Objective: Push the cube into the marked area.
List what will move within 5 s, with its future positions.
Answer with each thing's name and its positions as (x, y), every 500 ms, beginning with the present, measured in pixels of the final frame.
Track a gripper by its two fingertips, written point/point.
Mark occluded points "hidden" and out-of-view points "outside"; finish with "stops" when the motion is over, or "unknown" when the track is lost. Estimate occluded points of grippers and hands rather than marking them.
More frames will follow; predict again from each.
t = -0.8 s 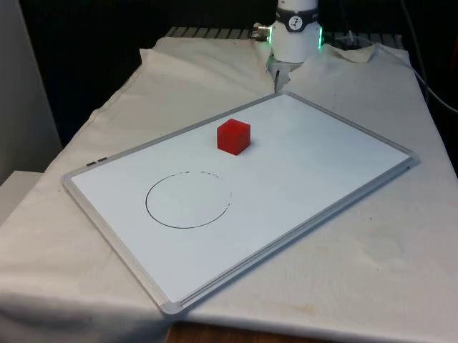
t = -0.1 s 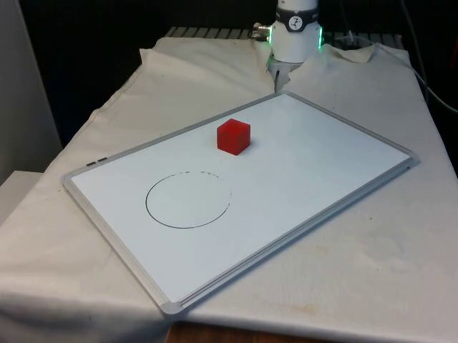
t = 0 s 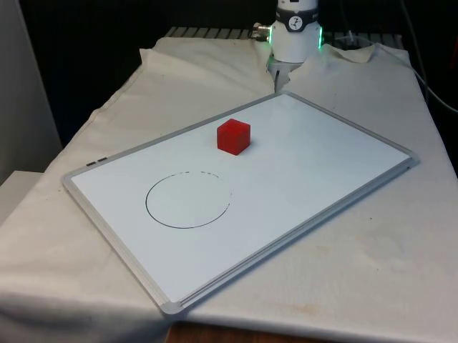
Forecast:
red cube: (233, 136) (233, 136) (233, 136) (233, 136) (233, 136) (233, 136) (231, 138) (225, 139) (220, 147) (215, 157) (210, 167)
black robot gripper: outside (288, 15)/(292, 15) (280, 34)/(284, 34) (267, 57)/(271, 57) (253, 85)/(257, 85) (251, 110)/(255, 110) (246, 129)/(249, 129) (234, 135)/(237, 135) (225, 143)/(229, 143) (217, 152)/(221, 152) (209, 162)/(213, 162)

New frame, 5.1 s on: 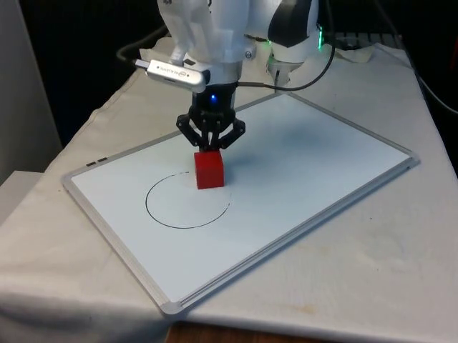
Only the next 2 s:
red cube: (209, 169) (209, 178) (209, 184) stops
black robot gripper: (208, 164)/(212, 164) (202, 172)/(206, 172) (194, 176)/(199, 176) (207, 153)/(211, 154) (232, 136)/(236, 137)

